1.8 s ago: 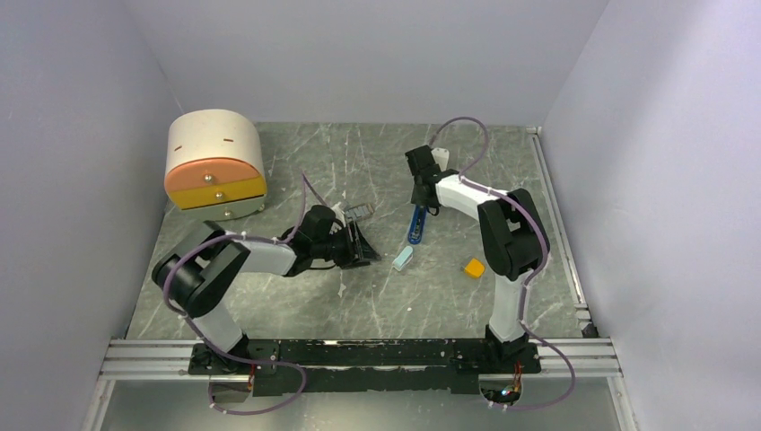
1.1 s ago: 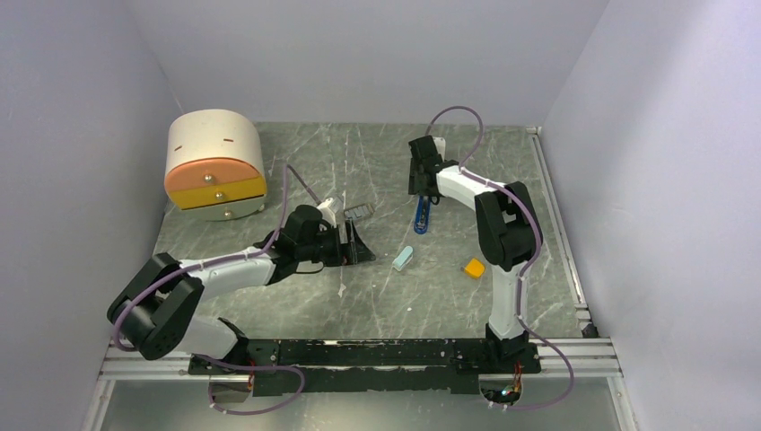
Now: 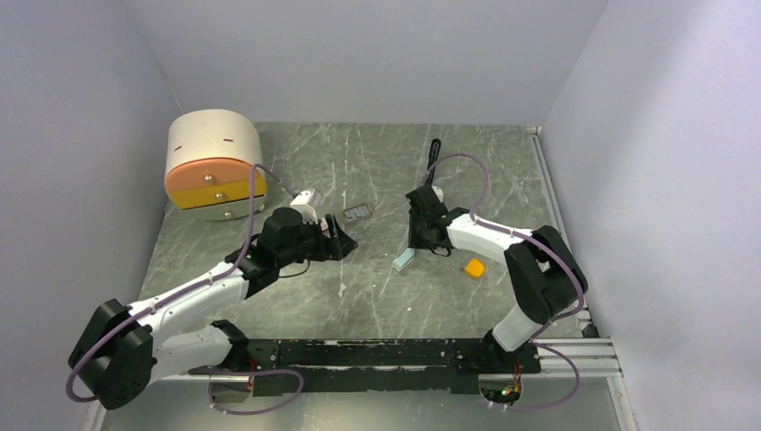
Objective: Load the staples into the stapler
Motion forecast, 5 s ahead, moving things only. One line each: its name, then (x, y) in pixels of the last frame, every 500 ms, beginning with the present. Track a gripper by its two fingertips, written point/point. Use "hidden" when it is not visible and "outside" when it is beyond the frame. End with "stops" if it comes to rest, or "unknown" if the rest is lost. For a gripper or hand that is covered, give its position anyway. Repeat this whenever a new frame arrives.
robot's left gripper: (334, 242)/(355, 243) (333, 250)/(354, 250) (332, 254)/(353, 254) (320, 254)/(344, 250) (316, 250)/(340, 246) (314, 261)/(338, 256) (317, 260)/(340, 255) (325, 256)/(348, 252) (332, 264)/(353, 261) (339, 266)/(359, 263) (343, 267)/(361, 265)
robot's right gripper: (411, 244)/(418, 244) (412, 256)/(415, 257) (412, 227)/(429, 227) (395, 250)/(405, 236) (399, 273)/(404, 256) (397, 270)/(401, 263) (388, 261)/(397, 259) (382, 256)/(400, 255) (390, 269)/(404, 268) (389, 266)/(399, 265) (390, 262)/(395, 262)

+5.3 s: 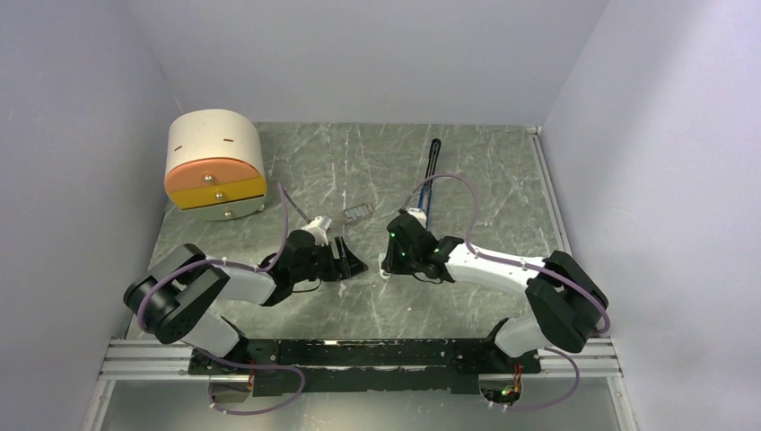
small light-blue stapler: (385, 265) (378, 261) (373, 259) (374, 257) (377, 255) (382, 255) (383, 257) (380, 259) (379, 260) (384, 243) (393, 226)
robot's left gripper: (351, 269)/(367, 267) (362, 277)/(371, 276) (363, 274)/(372, 274) (369, 271)/(370, 271) (370, 270)/(371, 270) (370, 276)/(371, 276) (371, 275)/(372, 275) (372, 274)/(374, 274) (372, 274)/(374, 274) (353, 264)/(370, 265) (324, 232)/(346, 232)
robot's right gripper: (385, 266)/(390, 266) (379, 260)/(384, 262) (374, 261)/(378, 263) (374, 260)/(379, 262) (385, 253)/(390, 255) (390, 242)/(396, 245) (386, 247)/(402, 254) (376, 250)/(393, 259) (377, 255)/(385, 259) (383, 240)/(391, 242) (392, 226)/(400, 226)

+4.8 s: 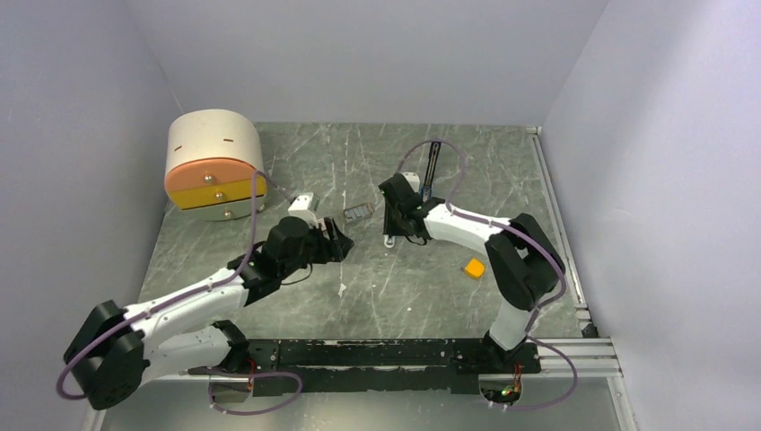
small light-blue stapler: (390, 231) (398, 216) stops
robot's left gripper: (331, 241)/(352, 242) (318, 236)/(341, 237) (316, 237)/(340, 237) (301, 221)/(327, 219) (298, 225)/(325, 223) stops
robot's right gripper: (388, 228)/(396, 229) (395, 218)/(403, 217) (394, 216)/(409, 214) (363, 196)/(370, 195) (348, 189)/(356, 188) (351, 204)/(363, 200) (355, 212)/(363, 209) (354, 213)/(361, 211) (357, 211)/(360, 210) (371, 221)/(375, 220) (381, 256)/(385, 255)

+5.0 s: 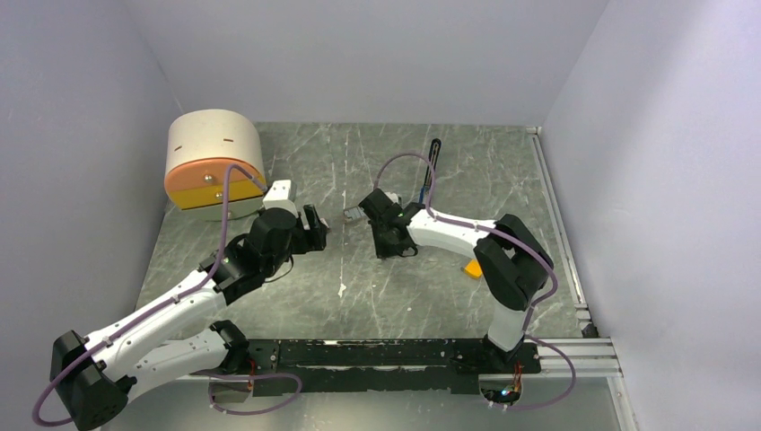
robot's right gripper: (381, 255)/(385, 255) (380, 261)/(389, 260) (379, 258)/(386, 257) (381, 260)/(388, 260) (379, 260)/(385, 260) (379, 262)/(388, 262) (379, 262)/(386, 262) (380, 261)/(384, 261) (393, 232)/(397, 232) (424, 200)/(428, 200) (424, 198)/(427, 198)

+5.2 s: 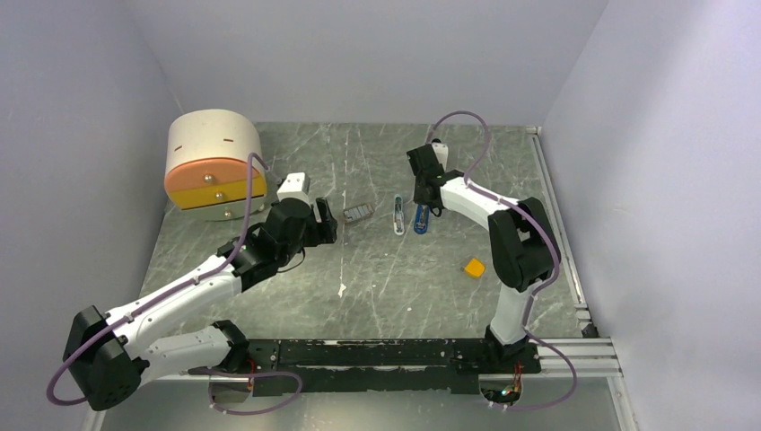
robot's left gripper: (309, 223)/(336, 222) (309, 224)/(336, 223) (311, 223)/(338, 221) (311, 223)/(338, 221) (311, 223)/(338, 221) (307, 220)/(333, 218) (289, 219)/(316, 215) (285, 227)/(312, 224) stops
robot's right gripper: (424, 198)/(428, 198) (425, 196)/(428, 196) (425, 197)/(428, 197) (423, 198)/(428, 198) (419, 192)/(428, 193) (392, 189)/(408, 188) (344, 210)/(358, 206) (344, 211)/(352, 210) stops

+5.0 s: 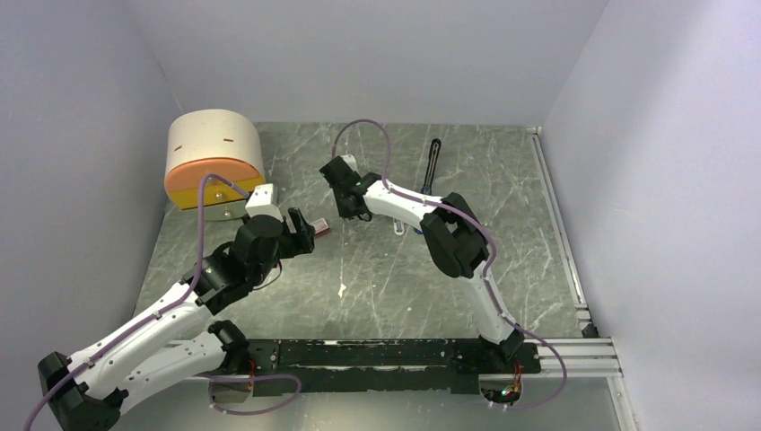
robot's right gripper: (348, 212)/(350, 212) (349, 206)/(352, 205) (361, 194)/(365, 193) (366, 200)/(370, 199) (370, 214)/(373, 214) (356, 203)/(363, 201) (345, 214)/(352, 210) stops

